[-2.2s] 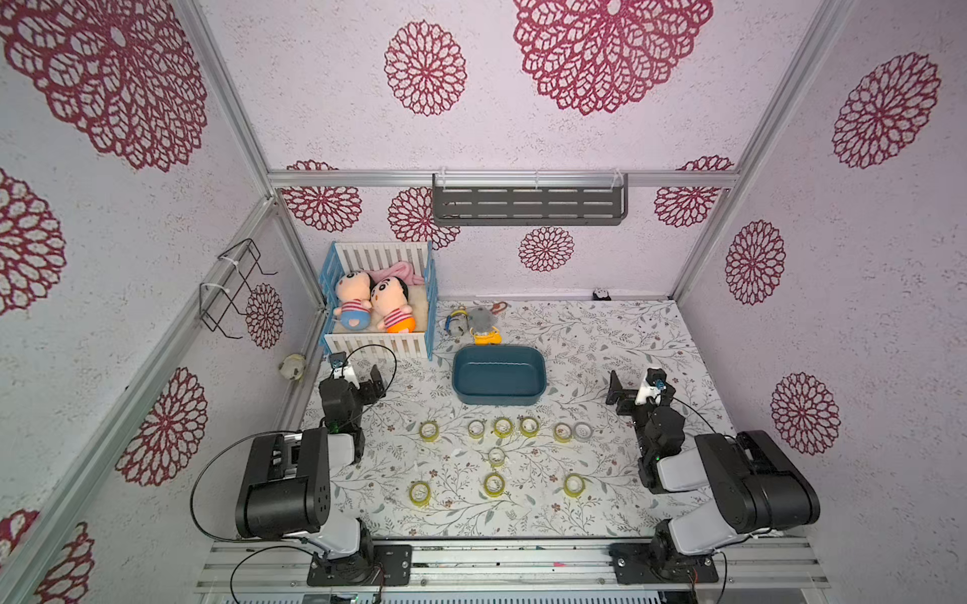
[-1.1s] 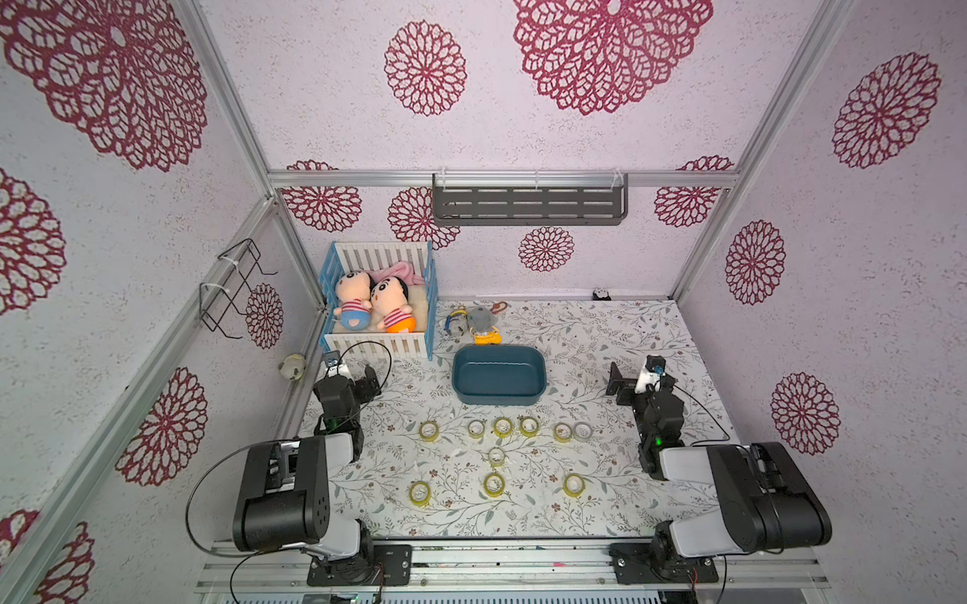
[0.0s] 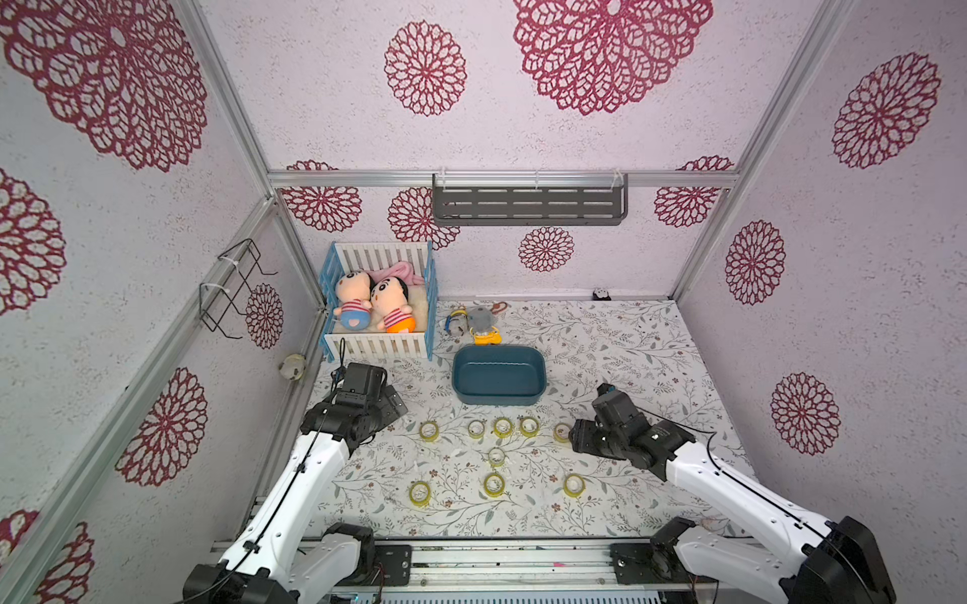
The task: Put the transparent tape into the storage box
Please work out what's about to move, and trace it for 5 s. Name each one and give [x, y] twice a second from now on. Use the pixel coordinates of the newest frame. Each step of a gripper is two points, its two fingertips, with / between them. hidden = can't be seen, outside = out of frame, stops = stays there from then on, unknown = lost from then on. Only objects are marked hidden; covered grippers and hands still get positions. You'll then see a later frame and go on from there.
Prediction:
robot's left gripper: [360, 428]/[395, 404] [399, 423]/[435, 406] [408, 430]/[443, 413] [406, 434]/[440, 415] [403, 439]/[437, 419] [403, 442]/[437, 422] [403, 442]/[437, 422] [403, 447]/[437, 427] [382, 422]/[420, 403] [384, 403]/[425, 388] [397, 394]/[437, 386]
robot's right gripper: [569, 436]/[591, 441] [555, 483]/[576, 485] [553, 495]/[576, 496] [547, 484]/[570, 484] [556, 487]/[580, 487] [552, 483]/[575, 482] [550, 480]/[575, 478] [559, 481]/[565, 481] [556, 455]/[561, 454] [534, 398]/[539, 398] [519, 380]/[523, 379]

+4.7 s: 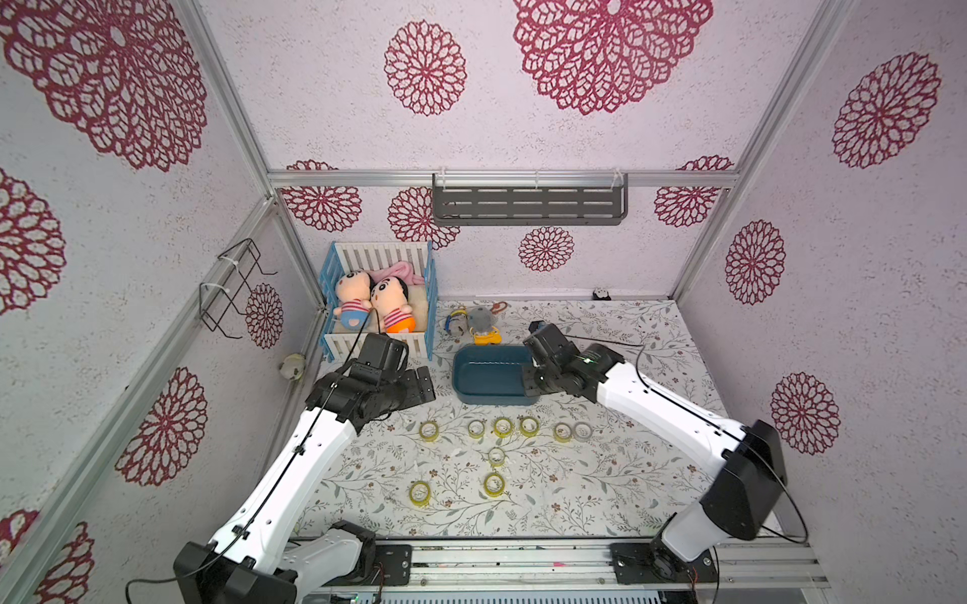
robot's left gripper: [391, 398]/[431, 386] [391, 397]/[431, 387] [382, 408]/[421, 395] [382, 403]/[418, 383] [375, 422]/[413, 405] [388, 412]/[424, 397] [400, 383]/[435, 372] stops
robot's right gripper: [528, 380]/[533, 380] [518, 384]/[522, 383] [498, 375]/[523, 369] [531, 367]/[563, 363] [582, 416]/[611, 419] [593, 428]/[617, 432] [585, 435]/[607, 440] [585, 436]/[605, 440] [587, 434]/[609, 439] [588, 435]/[604, 439] [599, 436]/[604, 437]

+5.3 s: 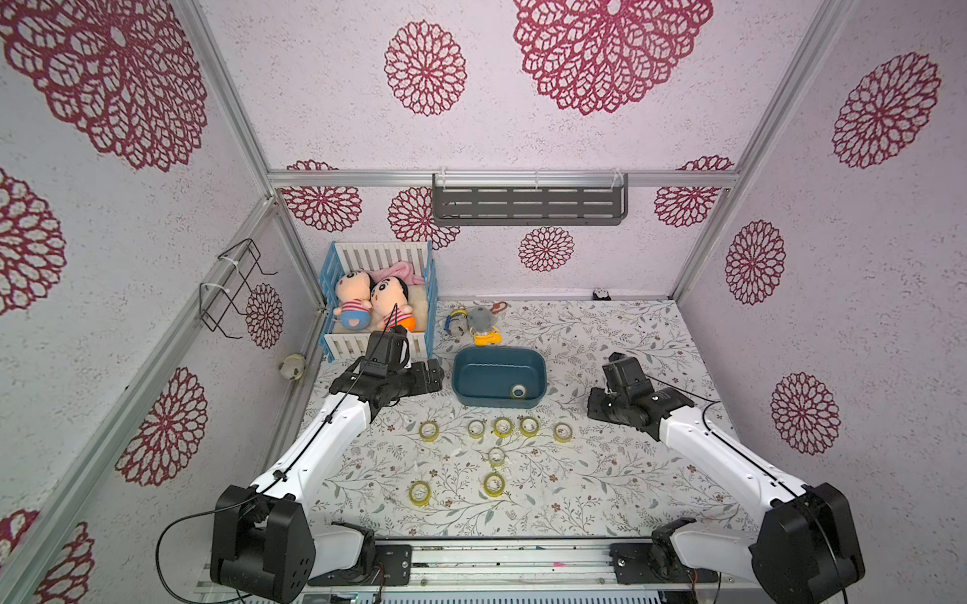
robot's left gripper: [408, 380]/[443, 374] [413, 376]/[448, 370] [410, 373]/[445, 367] [406, 373]/[441, 367] [399, 380]/[428, 364] [398, 400]/[430, 385] [382, 414]/[417, 397] [382, 419]/[418, 402] [413, 407]/[449, 394] [401, 402]/[439, 392] [384, 399]/[422, 386]
robot's right gripper: [592, 405]/[597, 406] [541, 363]/[545, 364] [509, 364]/[513, 364] [500, 369]/[518, 368] [530, 363]/[554, 361] [551, 426]/[580, 425] [550, 441]/[576, 437] [544, 438]/[570, 432] [541, 438]/[561, 432] [559, 440]/[565, 439] [557, 410]/[562, 409]

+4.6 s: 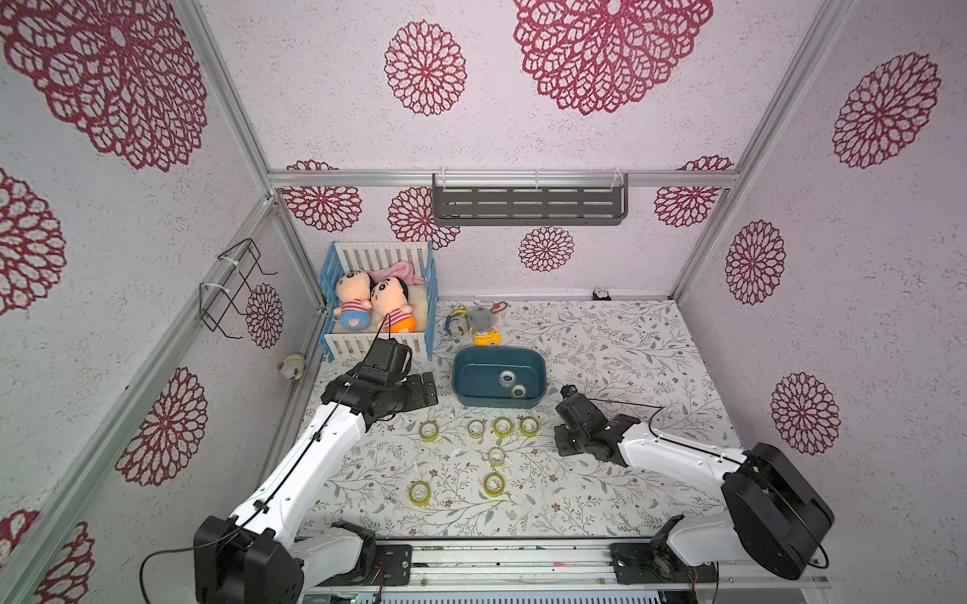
transparent tape roll with yellow core: [494, 485] [494, 485] [494, 485] [494, 485] [494, 485] [494, 485] [494, 485] [494, 485] [494, 485] [494, 486] [519, 482]
robot's left gripper: [396, 401]/[435, 391] [383, 398]/[422, 385] [373, 398]/[409, 382] [371, 396]/[407, 382] [386, 400]/[422, 388] [398, 405]/[434, 396] [398, 406]/[434, 397] [413, 417]/[450, 411] [408, 408]/[445, 404] stops
robot's right gripper: [563, 437]/[568, 437] [547, 392]/[552, 391] [487, 371]/[492, 370] [458, 383]/[473, 379] [467, 369]/[492, 364] [532, 371]/[557, 372] [533, 434]/[557, 436] [513, 459]/[541, 456] [501, 478]/[531, 470] [496, 487]/[526, 476] [520, 480]/[551, 471]

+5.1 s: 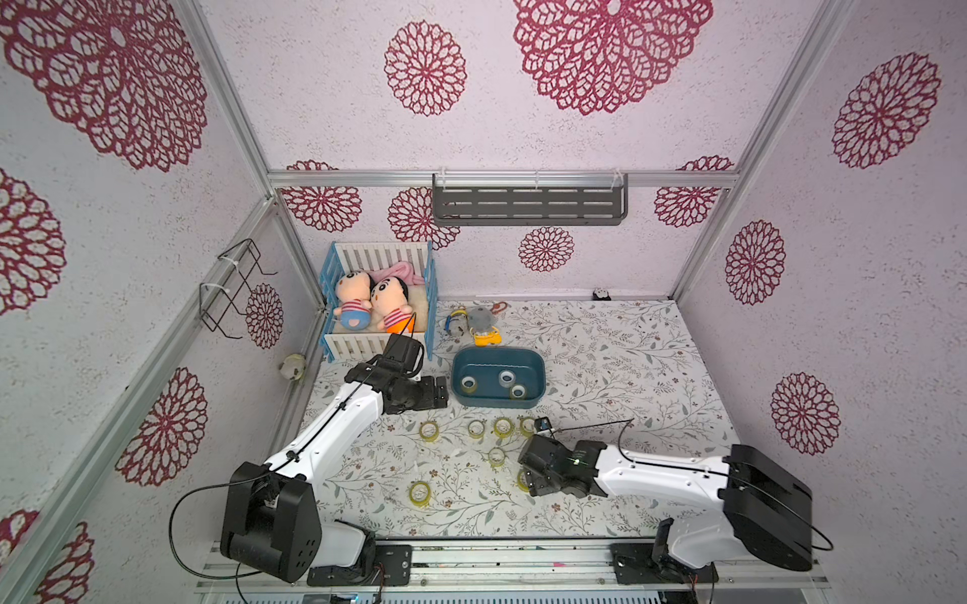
transparent tape roll with yellow core: [527, 480] [527, 479] [528, 479] [534, 476] [540, 473] [538, 444] [531, 401] [525, 376] [530, 380] stops
robot's left gripper: [411, 402]/[448, 397] [410, 399]/[447, 392] [409, 405]/[445, 396] [409, 406]/[445, 397] [408, 405]/[445, 397] [420, 388]/[455, 378] [436, 387]/[470, 377] [430, 396]/[465, 388] [423, 395]/[458, 387] [423, 407]/[457, 394] [427, 415]/[458, 398]
robot's right gripper: [531, 478]/[561, 469] [532, 477]/[560, 469] [530, 477]/[558, 469] [532, 478]/[557, 471] [544, 473]/[554, 470] [559, 457]/[562, 457] [541, 390]/[544, 390] [529, 370]/[532, 370] [521, 371]/[539, 368] [537, 358]/[556, 356] [542, 435]/[560, 430]

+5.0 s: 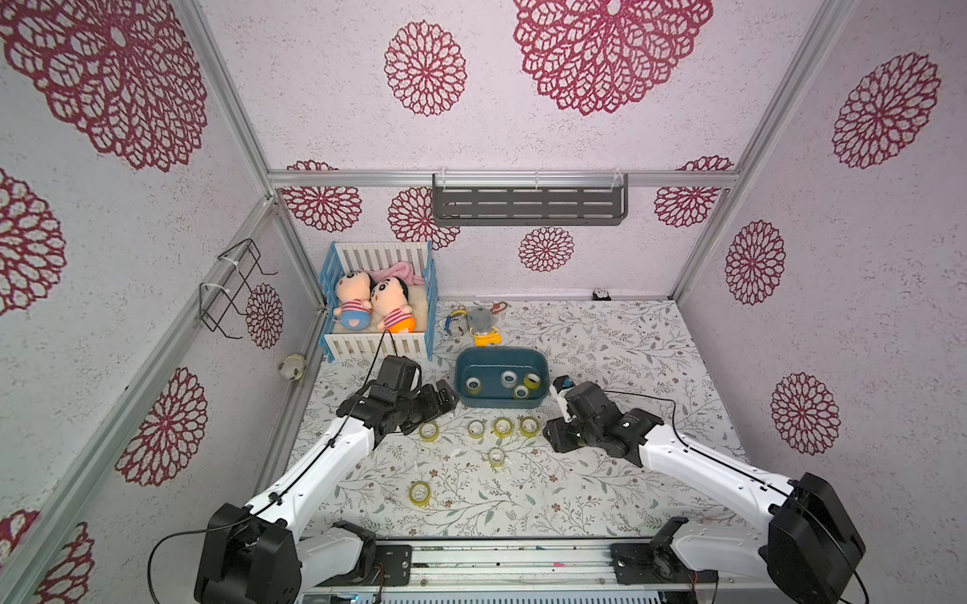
transparent tape roll with yellow core: [529, 427] [529, 427] [529, 427] [538, 432] [546, 436] [547, 436] [547, 438] [554, 435] [559, 408] [524, 374] [494, 371]
robot's left gripper: [427, 415]/[458, 398] [427, 416]/[458, 398] [427, 421]/[458, 402] [427, 424]/[458, 405] [430, 425]/[461, 406] [439, 424]/[473, 409] [441, 425]/[475, 411] [440, 425]/[475, 412] [434, 396]/[469, 386] [414, 386]/[450, 373] [415, 378]/[448, 367]
robot's right gripper: [544, 434]/[562, 429] [534, 434]/[552, 428] [531, 421]/[549, 418] [538, 430]/[556, 427] [554, 427]/[573, 425] [547, 436]/[566, 434] [549, 436]/[567, 434] [558, 433]/[564, 432] [565, 410]/[570, 409] [530, 372]/[535, 371] [497, 369]/[501, 369]

